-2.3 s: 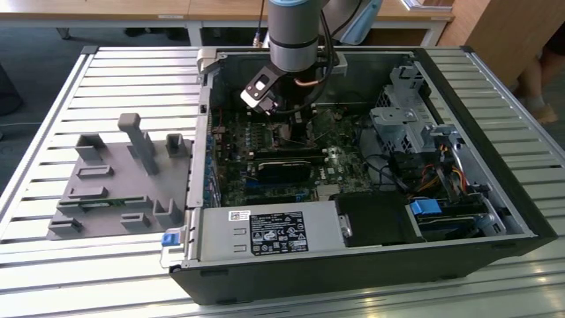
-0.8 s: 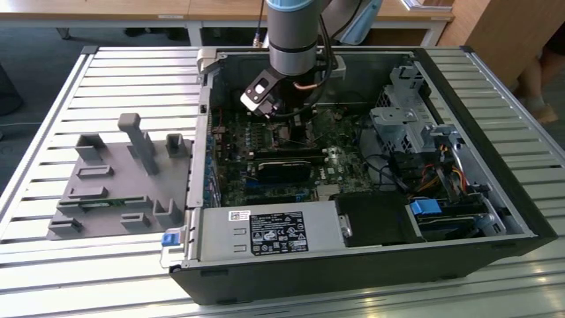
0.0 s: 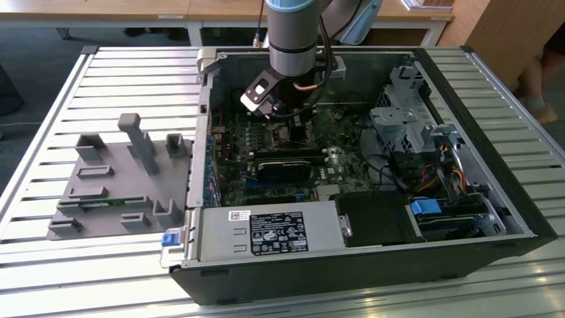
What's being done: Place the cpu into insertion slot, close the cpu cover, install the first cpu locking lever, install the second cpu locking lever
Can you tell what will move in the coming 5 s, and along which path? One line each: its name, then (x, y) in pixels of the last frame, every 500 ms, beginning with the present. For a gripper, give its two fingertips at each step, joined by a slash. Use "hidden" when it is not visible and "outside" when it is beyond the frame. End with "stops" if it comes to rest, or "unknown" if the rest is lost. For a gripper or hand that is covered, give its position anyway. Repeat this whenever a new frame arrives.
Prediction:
gripper: (293, 149)/(291, 134) (294, 150)/(290, 132) (294, 150)/(290, 132) (294, 149)/(290, 131) (294, 147)/(291, 130) (294, 143)/(292, 133) (293, 138)/(293, 136) stops

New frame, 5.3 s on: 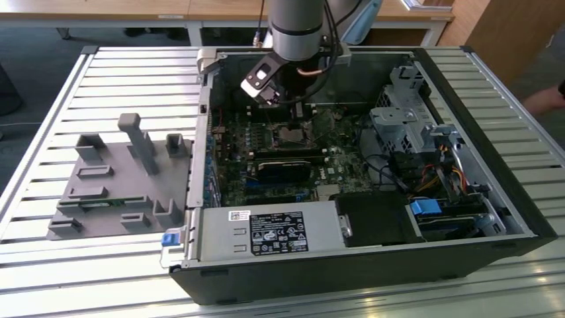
gripper: (293, 134)/(293, 133) (293, 132)/(293, 132) (294, 129)/(294, 129) (294, 124)/(294, 124) (295, 117)/(295, 117) (295, 117)/(295, 117) (298, 117)/(298, 117) (304, 117)/(304, 116) (309, 116)/(309, 116) stops

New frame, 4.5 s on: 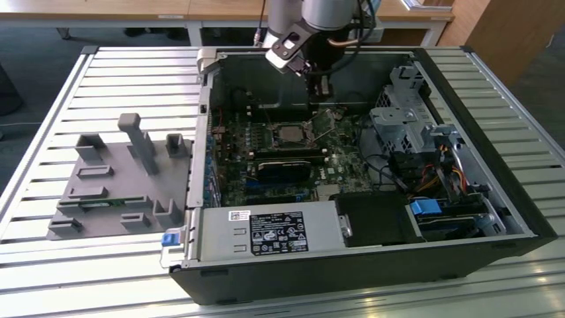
gripper: (311, 116)/(311, 116) (311, 118)/(311, 117) (313, 119)/(313, 119) (319, 119)/(319, 119) (324, 119)/(324, 119) (326, 119)/(326, 119) (328, 119)/(328, 119) (331, 119)/(330, 119) (333, 119)/(333, 119) (335, 119)/(335, 119) (338, 119)/(338, 119)

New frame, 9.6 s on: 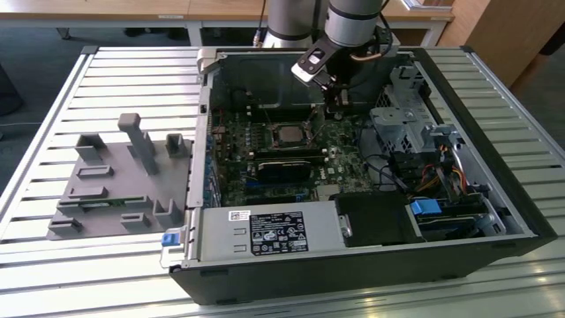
metal CPU socket cover: (315, 120) (313, 120) (311, 119) (310, 119) (308, 119) (300, 126) (291, 133) stops
gripper: (326, 124)/(326, 123) (324, 124)/(324, 123) (321, 124)/(321, 124) (318, 124)/(318, 124) (316, 124)/(316, 124) (313, 125)/(313, 124) (308, 128)/(307, 127) (298, 129)/(298, 129) (293, 131)/(293, 131) (289, 133)/(289, 133) (284, 134)/(284, 134)

